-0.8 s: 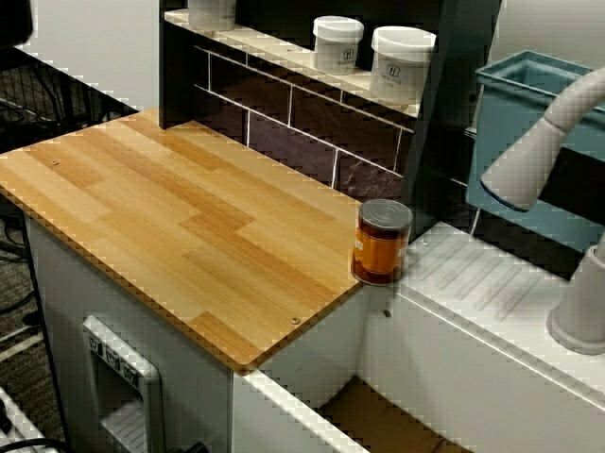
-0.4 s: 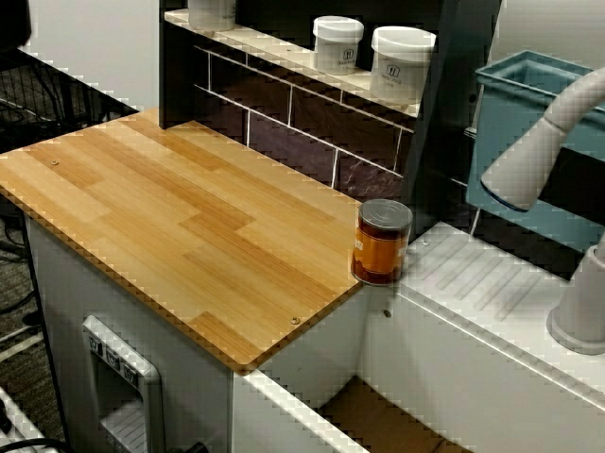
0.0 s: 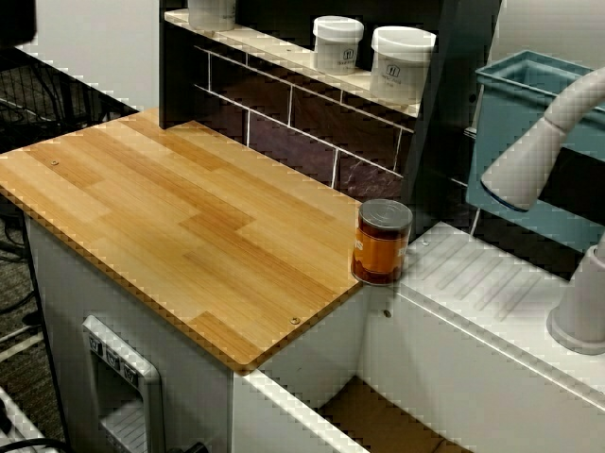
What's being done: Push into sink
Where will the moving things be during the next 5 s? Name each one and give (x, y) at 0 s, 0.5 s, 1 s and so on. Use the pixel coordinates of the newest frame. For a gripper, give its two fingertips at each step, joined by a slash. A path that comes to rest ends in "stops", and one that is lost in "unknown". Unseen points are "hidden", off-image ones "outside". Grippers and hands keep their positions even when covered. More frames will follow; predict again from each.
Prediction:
black robot gripper: outside (13, 26)/(66, 44) (107, 49)/(160, 73) (142, 74)/(193, 97) (144, 78)/(195, 103) (184, 109)/(232, 134) (226, 147)/(273, 173) (249, 176)/(295, 202) (260, 186)/(306, 211) (272, 193)/(317, 218) (284, 200)/(329, 225)

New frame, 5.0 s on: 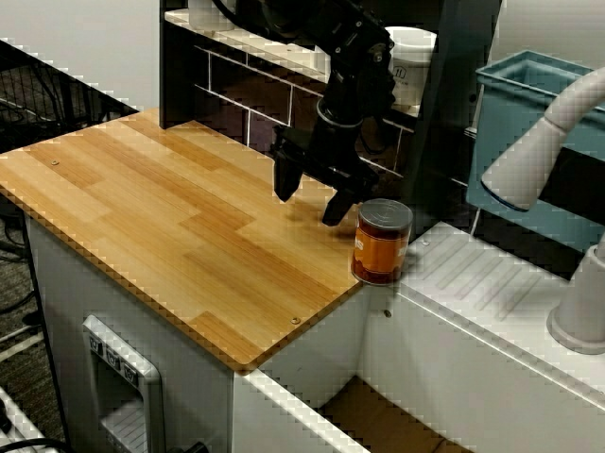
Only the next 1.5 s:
orange labeled tin can: (381, 243) (378, 390) (373, 417) (371, 415)
black robot gripper: (284, 200)/(329, 225) (298, 246)/(349, 276) (297, 258)/(349, 288) (295, 259)/(348, 290)

